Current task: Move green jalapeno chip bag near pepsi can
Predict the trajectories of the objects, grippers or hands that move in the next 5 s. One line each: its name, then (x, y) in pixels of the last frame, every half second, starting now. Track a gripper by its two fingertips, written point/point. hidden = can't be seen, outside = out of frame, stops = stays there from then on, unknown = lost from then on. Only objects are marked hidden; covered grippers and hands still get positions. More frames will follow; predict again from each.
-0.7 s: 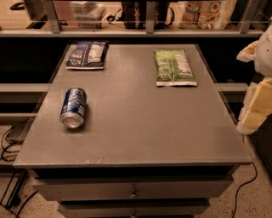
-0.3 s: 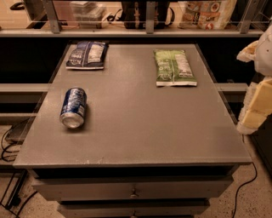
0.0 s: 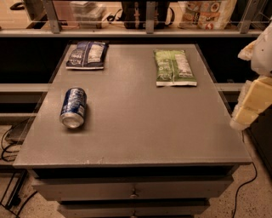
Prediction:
green jalapeno chip bag: (175, 68) (175, 68) (175, 68) (175, 68) (175, 68) (175, 68) (175, 68) (175, 67) (176, 65) (174, 63) (165, 63)
robot gripper: (236, 126)/(240, 56) (215, 111)/(233, 54) (199, 102)/(224, 54) (187, 96)/(214, 55) (176, 92)/(203, 56) (167, 87)/(192, 56) (164, 85)/(188, 57) (165, 81)/(185, 59) (169, 75)/(179, 63) (170, 70)/(174, 65) (162, 69)/(166, 63)

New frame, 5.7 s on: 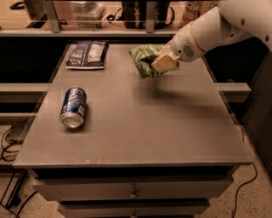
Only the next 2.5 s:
green jalapeno chip bag: (151, 61) (142, 66) (126, 75) (114, 87) (107, 95) (103, 98)
blue pepsi can: (74, 108) (74, 108) (74, 108) (74, 108) (72, 108) (65, 109)
robot gripper: (150, 67)/(154, 61) (143, 71)/(146, 65) (130, 80)/(133, 74) (119, 93)/(122, 86) (114, 102)/(117, 94) (114, 111)/(115, 93)

